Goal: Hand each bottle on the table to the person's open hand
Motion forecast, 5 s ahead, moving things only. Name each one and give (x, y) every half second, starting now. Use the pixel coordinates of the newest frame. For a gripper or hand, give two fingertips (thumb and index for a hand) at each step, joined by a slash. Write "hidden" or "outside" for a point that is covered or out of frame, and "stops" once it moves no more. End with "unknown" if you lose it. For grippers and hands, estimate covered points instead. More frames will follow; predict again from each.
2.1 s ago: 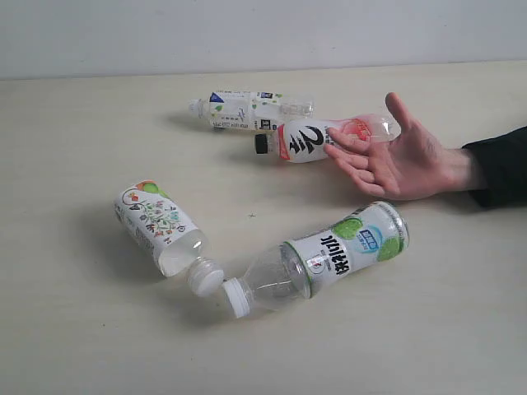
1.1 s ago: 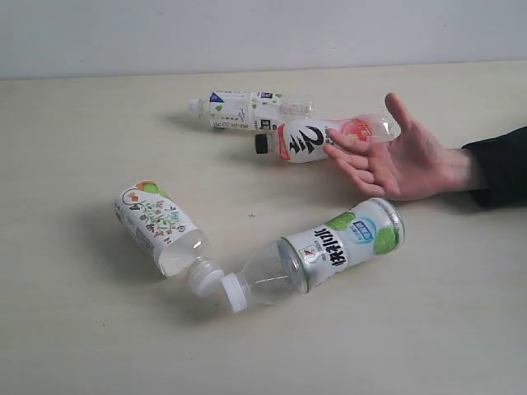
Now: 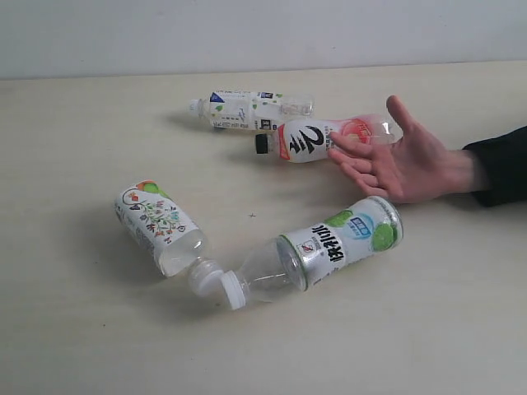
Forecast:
clear bottle with lime label: (312, 253) (313, 255) (314, 257) (313, 256) (312, 255) (314, 257) (314, 256) (351, 198) (398, 125) (430, 81) (412, 124)
clear bottle with floral label: (166, 235) (166, 235) (166, 235) (166, 235) (166, 235) (164, 233) (159, 227) stops
robot's right gripper: outside (416, 125)/(433, 114) (396, 227)/(383, 167) (345, 254)/(316, 190) (337, 282)/(305, 217) (335, 282)/(310, 233) (337, 281)/(315, 238) (349, 282)/(326, 239) (401, 260)/(384, 206) (395, 99)/(442, 79) (378, 138)/(421, 123)

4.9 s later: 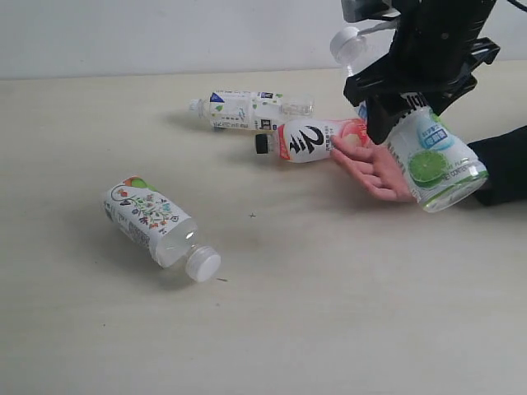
clear bottle with lime label: (409, 124) (424, 122) (413, 156) (419, 154) (412, 161) (464, 92) hidden hidden hidden hidden hidden
person's hand: (389, 99)/(333, 137) (385, 97)/(338, 130) (403, 107)/(344, 129) (408, 108)/(343, 125) (416, 111)/(342, 128) (445, 15)/(396, 45) outside outside outside (398, 101)/(362, 124) (379, 116)/(340, 147)
robot's right gripper: (374, 138)/(418, 124) (389, 137)/(435, 121) (382, 170)/(425, 155) (384, 170)/(438, 150) (374, 166)/(444, 137) outside outside outside stops

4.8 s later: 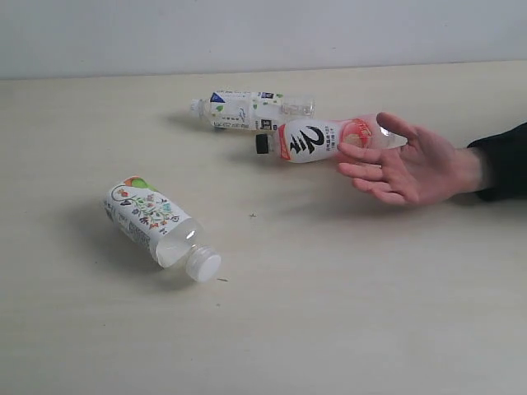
pink bottle with black cap: (325, 139) (325, 139) (325, 139) (325, 139) (325, 139) (326, 139) (327, 140) (328, 140) (329, 137) (331, 88) (377, 22)
person's hand: (379, 116)/(338, 146) (379, 116)/(342, 147) (377, 115)/(338, 148) (376, 116)/(338, 147) (374, 117)/(338, 145) (375, 115)/(338, 146) (377, 113)/(338, 150) (382, 107)/(339, 154) (385, 103)/(339, 156) (377, 116)/(338, 160) (372, 118)/(336, 151)
robot's right gripper: outside outside outside (381, 69)/(381, 58) (344, 100)/(344, 68) (352, 146)/(348, 111) (346, 160)/(343, 126) (343, 161)/(341, 135) (343, 161)/(341, 136) (344, 119)/(343, 91) (361, 18)/outside

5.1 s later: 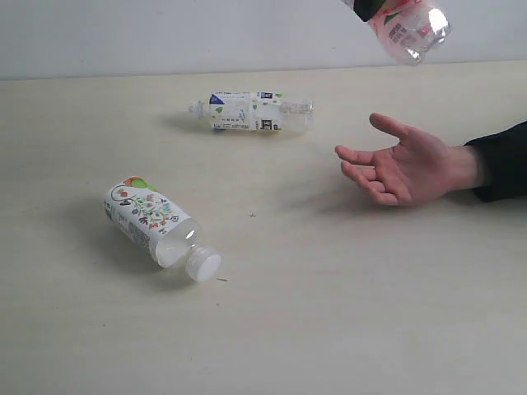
pink bottle with black cap: (389, 10) (393, 33) (425, 102) (408, 144) (404, 155) (406, 159) (436, 36) hidden hidden hidden hidden
person's hand: (371, 117)/(336, 148) (373, 115)/(336, 145) (374, 116)/(336, 142) (377, 117)/(336, 139) (380, 120)/(335, 140) (396, 123)/(336, 141) (432, 4)/(390, 12) outside outside outside (435, 35)/(398, 68)
robot's right gripper: (362, 17)/outside (358, 35)/(400, 28) (391, 121)/(431, 116) (381, 157)/(419, 152) (380, 163)/(418, 159) (371, 164)/(429, 156) outside outside stops

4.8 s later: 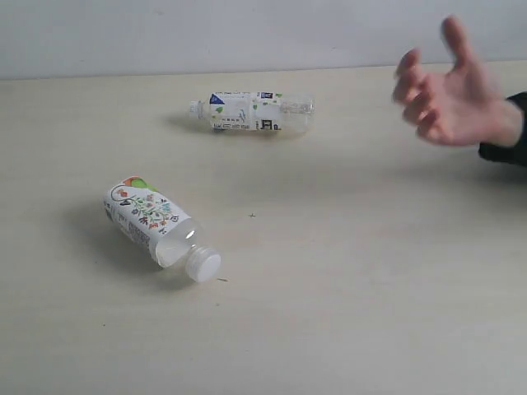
person's hand: (450, 18)/(414, 51) (413, 61)/(373, 94) (375, 105)/(332, 137) (377, 103)/(330, 135) (380, 98)/(333, 124) (381, 98)/(334, 121) stops
robot's left gripper: outside outside outside outside outside outside outside outside (6, 129)/(6, 129) (138, 118)/(98, 177) (163, 169)/(112, 219)

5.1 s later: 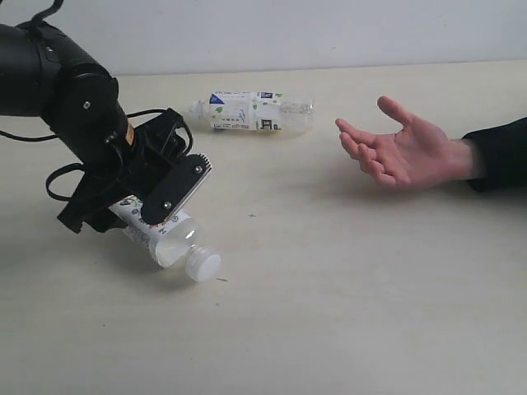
clear bottle with floral label: (158, 226) (160, 227) (162, 225) (175, 196) (201, 113) (298, 92) (434, 84) (439, 87) (427, 109) (424, 135) (414, 145)
person's hand: (380, 100)/(337, 121) (380, 99)/(337, 121) (380, 99)/(337, 121) (380, 99)/(337, 121) (382, 97)/(338, 121) (384, 96)/(337, 122) (385, 95)/(336, 123) (385, 95)/(336, 124) (385, 98)/(337, 126) (389, 108)/(340, 137) (395, 123)/(343, 156)
robot's left gripper: (171, 169)/(122, 218) (175, 193)/(125, 239) (169, 198)/(133, 232) (165, 181)/(144, 224) (178, 99)/(214, 139) (247, 103)/(309, 115) (421, 92)/(494, 102) (416, 104)/(486, 100) (408, 115)/(468, 104) (392, 143)/(446, 133) (389, 152)/(442, 143)

